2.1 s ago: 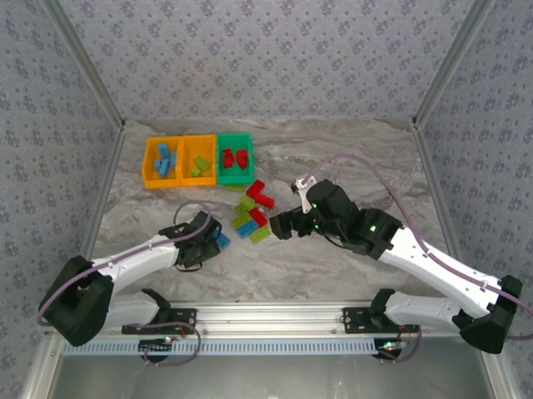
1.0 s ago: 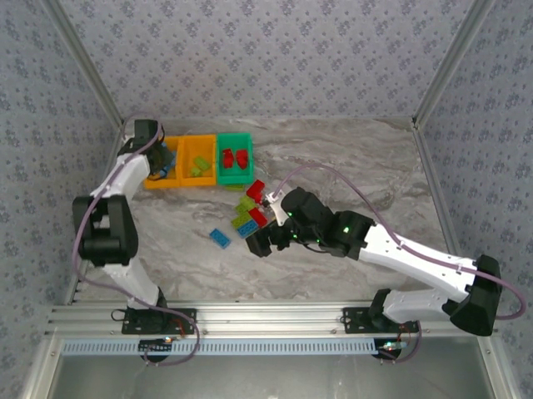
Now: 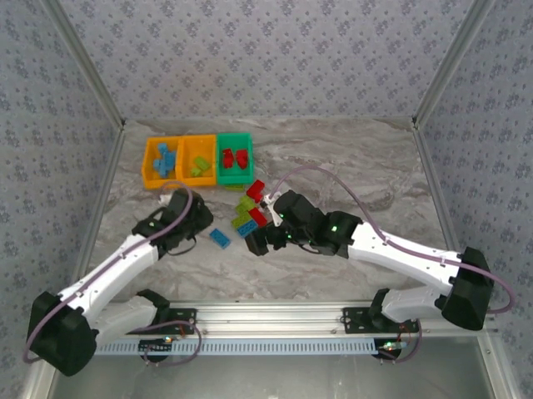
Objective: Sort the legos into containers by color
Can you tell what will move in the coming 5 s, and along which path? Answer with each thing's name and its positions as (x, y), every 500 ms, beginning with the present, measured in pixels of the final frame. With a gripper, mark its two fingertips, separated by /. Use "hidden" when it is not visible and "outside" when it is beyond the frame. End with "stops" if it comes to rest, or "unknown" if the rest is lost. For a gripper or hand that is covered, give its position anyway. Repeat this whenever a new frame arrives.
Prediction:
blue lego brick: (220, 239) (220, 239) (220, 239) hidden hidden (154, 169) stops
robot's left gripper: (195, 221)/(206, 214) (213, 241)/(228, 233) (215, 238)/(223, 234) (165, 180)/(172, 175) (149, 161)/(158, 156) (148, 158)/(161, 150) (198, 186)/(217, 191) (200, 234)/(217, 263) (211, 237)/(224, 269) (161, 211)/(193, 221) (146, 210)/(179, 213)
robot's right gripper: (250, 239)/(275, 223) (248, 239)/(274, 225) (249, 239)/(275, 225) (250, 239)/(276, 225) (256, 240)/(283, 227) (259, 238)/(286, 225) (257, 240)/(284, 230) (249, 239)/(274, 229) (258, 238)/(273, 232) (225, 190)/(241, 184) (199, 154)/(214, 147)

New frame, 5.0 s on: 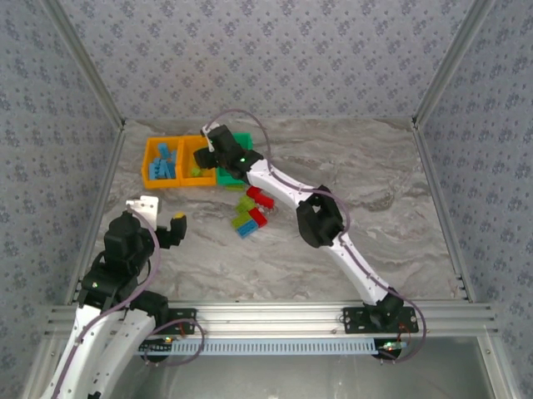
red lego brick: (258, 217) (258, 217) (258, 217) (258, 217) (258, 217) (260, 218) hidden hidden (237, 170) stops
green lego brick: (241, 220) (241, 220) (241, 220) (241, 220) (241, 220) (231, 220) (229, 220) (229, 220) (229, 220) hidden hidden
robot's left gripper: (146, 210)/(179, 213) (146, 210)/(179, 214) (159, 212)/(191, 215) (197, 213)/(225, 217) (195, 216)/(221, 230) (194, 218)/(220, 234) (194, 218)/(220, 233) (187, 215)/(215, 229) (188, 218)/(216, 225) (203, 236)/(230, 226) (215, 232)/(240, 220)
robot's right gripper: (199, 154)/(214, 148) (197, 158)/(219, 149) (257, 194)/(283, 181) (277, 229)/(304, 218) (253, 214)/(271, 210) (254, 215)/(263, 213) (263, 206)/(271, 204) (230, 154)/(239, 151) (233, 154)/(249, 149) (272, 200)/(298, 188) (284, 219)/(314, 206)

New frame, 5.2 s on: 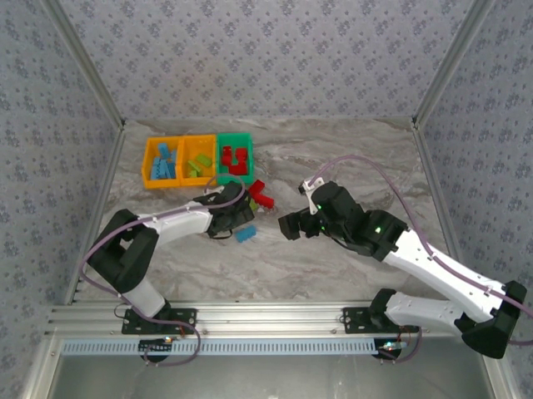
red lego brick: (264, 201) (264, 201) (264, 201) (264, 201) (264, 201) (264, 201) (264, 201) (253, 169) hidden hidden (236, 160)
robot's left gripper: (219, 226)/(244, 214) (219, 225)/(240, 215) (217, 216)/(233, 209) (192, 165)/(208, 155) (192, 155)/(215, 144) (210, 202)/(233, 224) (208, 220)/(228, 248) (202, 216)/(224, 243) (189, 210)/(215, 233) (188, 209)/(215, 231) (217, 216)/(242, 236)
robot's right gripper: (284, 219)/(313, 206) (286, 220)/(316, 207) (277, 227)/(305, 214) (277, 226)/(304, 215) (281, 225)/(310, 215) (272, 216)/(297, 206) (259, 203)/(270, 196) (265, 197)/(270, 193) (232, 155)/(238, 152) (232, 153)/(246, 147) (262, 220)/(287, 201)

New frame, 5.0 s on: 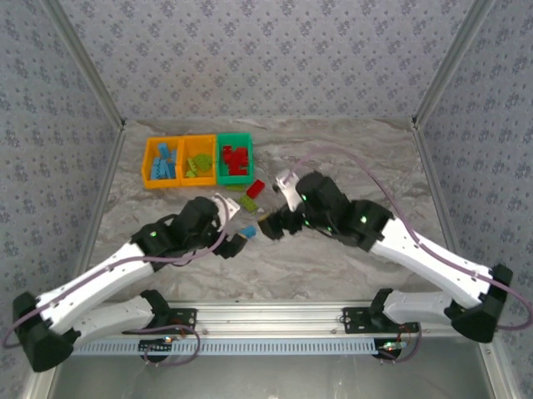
blue lego brick: (246, 234) (246, 234) hidden hidden hidden (168, 157) hidden (168, 156) stops
green lego brick: (248, 203) hidden hidden hidden hidden (248, 203) (248, 203) hidden hidden (234, 169) (201, 154)
robot's left gripper: (216, 215)/(241, 236) (234, 228)/(252, 241) (243, 233)/(249, 236) (217, 194)/(224, 195) (161, 150)/(168, 148) (161, 153)/(172, 149) (201, 175)/(221, 186) (206, 214)/(226, 239) (203, 213)/(223, 238) (189, 203)/(214, 227) (170, 197)/(200, 213)
robot's right gripper: (262, 219)/(286, 199) (280, 248)/(306, 231) (279, 247)/(305, 231) (276, 242)/(303, 227) (279, 239)/(306, 226) (284, 233)/(312, 223) (259, 221)/(285, 209) (240, 207)/(257, 198) (249, 207)/(255, 204) (235, 174)/(243, 171) (196, 156)/(208, 152)

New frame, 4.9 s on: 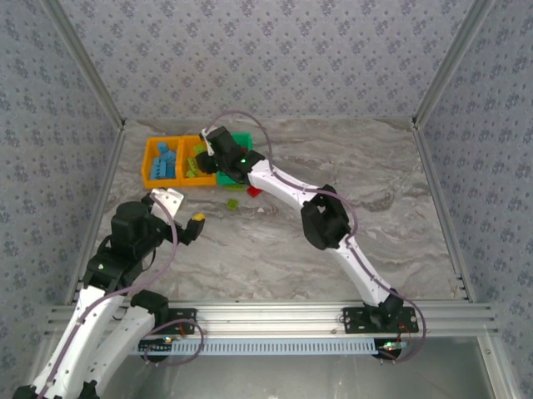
green lego brick: (201, 152) (204, 161) (207, 169) (207, 169) (207, 169) hidden (207, 169) hidden hidden (207, 168) (207, 167)
small green lego brick: (232, 204) (232, 204) (232, 204) hidden hidden hidden hidden hidden hidden (198, 159) (198, 158)
robot's left gripper: (170, 197)/(200, 213) (171, 198)/(201, 213) (187, 198)/(215, 199) (213, 207)/(239, 210) (229, 201)/(238, 202) (209, 174)/(217, 174) (187, 145)/(203, 143) (222, 165)/(240, 166) (217, 198)/(237, 199) (223, 189)/(244, 191) (225, 188)/(241, 190)
robot's right gripper: (201, 158)/(209, 156) (212, 158)/(228, 153) (262, 203)/(283, 190) (275, 230)/(300, 216) (276, 230)/(302, 216) (277, 229)/(303, 216) (283, 226)/(310, 214) stops

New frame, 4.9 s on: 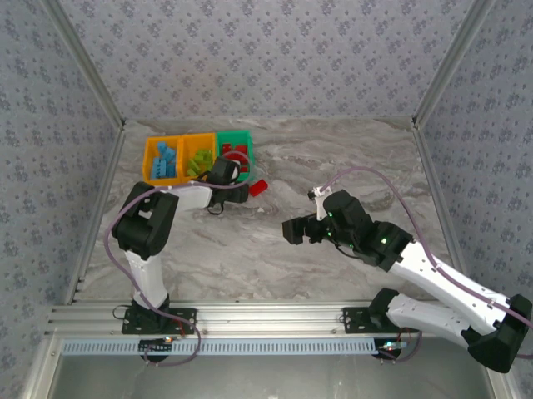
small blue lego brick: (164, 165) (164, 165) (164, 165) (164, 165) (164, 165) (163, 165) (158, 159) (152, 153) hidden hidden (151, 152)
blue lego brick: (156, 169) (156, 169) (156, 169) (157, 169) (157, 169) (155, 168) (150, 161) (145, 154) hidden hidden (144, 152)
green lego brick: (194, 166) (195, 165) (195, 165) (197, 165) (197, 165) (195, 166) (188, 165) (180, 163) hidden hidden (179, 163)
red lego brick: (238, 167) (239, 165) (239, 165) hidden hidden hidden hidden hidden (210, 175) stops
green lego brick: (201, 160) (201, 158) (201, 158) (202, 157) (202, 157) (201, 160) (194, 158) (187, 157) hidden hidden (186, 156)
red lego brick: (236, 157) (236, 155) (236, 155) (236, 153) (236, 153) (236, 157) (225, 160) (215, 163) stops
blue lego brick: (168, 155) (168, 155) (168, 155) (168, 155) (168, 155) (168, 155) (162, 150) (156, 146) (155, 145) hidden (155, 145)
green lego brick: (207, 167) (207, 166) (207, 166) (209, 165) (209, 165) (207, 167) (199, 159) (190, 151) hidden hidden (188, 150)
small green lego brick: (198, 159) (199, 157) (199, 157) (200, 156) (200, 156) (199, 159) (192, 157) (185, 156) hidden hidden (184, 155)
green lego brick: hidden (252, 182) (252, 182) hidden hidden hidden hidden hidden hidden hidden (183, 158)
red lego brick: (258, 188) (261, 191) (261, 191) (261, 191) (270, 188) (281, 190) stops
orange bin: (162, 162) (162, 162) (163, 162) (163, 162) (163, 162) (162, 161) (156, 155) (150, 148) stops
orange bin: (198, 159) (198, 158) (198, 157) (199, 156) (199, 156) (198, 159) (190, 157) (182, 155) stops
green bin: (235, 156) (235, 155) (235, 154) (236, 151) (236, 151) (234, 157) (225, 160) (215, 162) stops
robot's left gripper: (224, 189)/(243, 191) (228, 191)/(241, 192) (232, 185)/(255, 185) (240, 179)/(264, 176) (241, 184)/(259, 181) (240, 190)/(256, 187) (215, 173)/(232, 168) (221, 194)/(237, 191) (176, 152)/(192, 144) (175, 153)/(196, 143) (215, 196)/(237, 213)
robot's right gripper: (285, 224)/(313, 215) (285, 224)/(313, 216) (280, 220)/(309, 213) (282, 218)/(311, 211) (286, 218)/(315, 212) (286, 222)/(314, 215) (283, 224)/(311, 216) (284, 223)/(312, 215) (284, 224)/(312, 216) (288, 219)/(317, 212) (272, 192)/(299, 187)

